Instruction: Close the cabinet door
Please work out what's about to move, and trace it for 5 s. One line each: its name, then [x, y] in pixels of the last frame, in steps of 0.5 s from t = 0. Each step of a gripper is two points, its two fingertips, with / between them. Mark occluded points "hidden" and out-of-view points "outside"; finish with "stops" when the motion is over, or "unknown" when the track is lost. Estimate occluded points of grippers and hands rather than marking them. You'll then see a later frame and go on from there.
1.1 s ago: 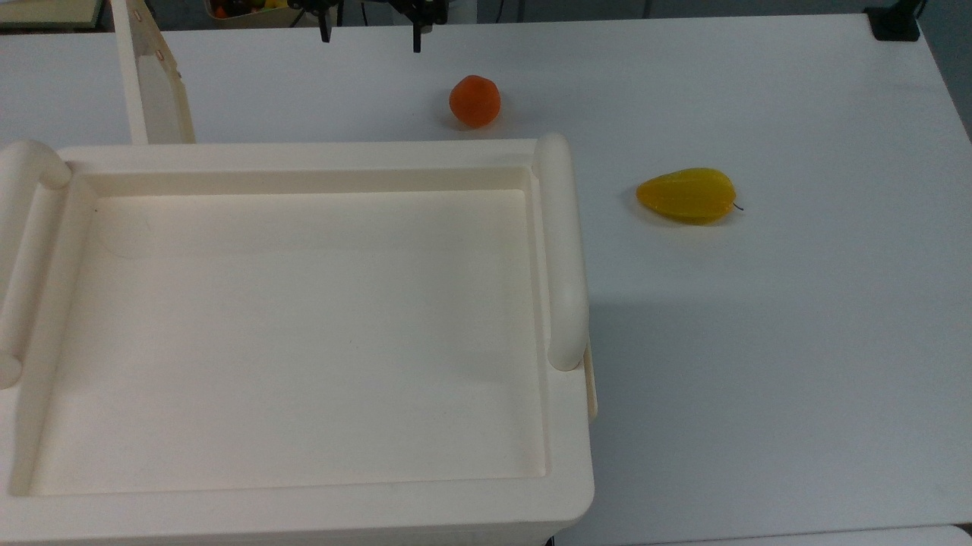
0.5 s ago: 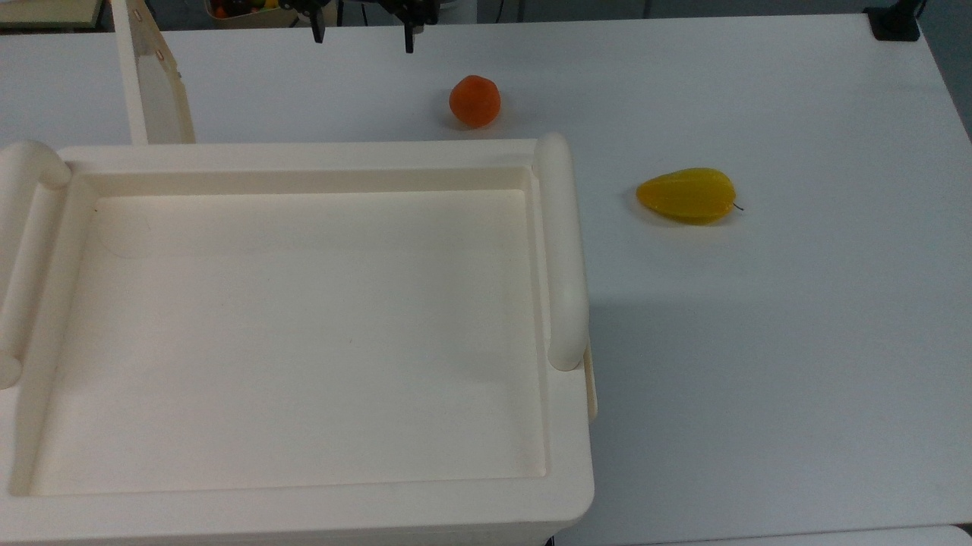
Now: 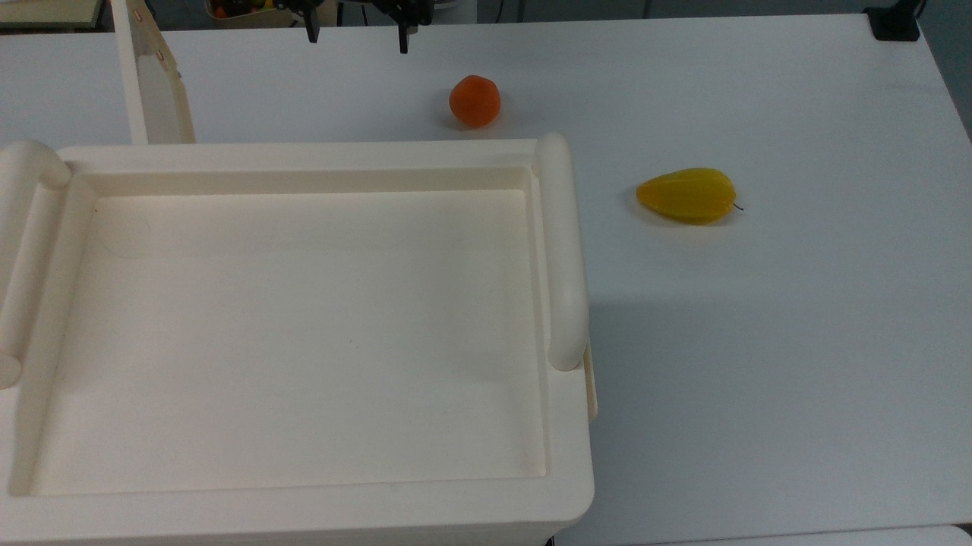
cream cabinet door: [158, 103] [158, 103] [158, 103] [158, 103] [158, 103] [158, 103] [169, 102] [244, 129] [337, 170] hidden hidden
gripper: [321, 39]/[402, 48] [344, 53]/[381, 56] [356, 54]/[357, 54] outside outside outside [94, 4]/[94, 4] [203, 41]/[204, 41] [323, 159]/[324, 159] [338, 166]/[339, 167] [386, 106]/[387, 106]

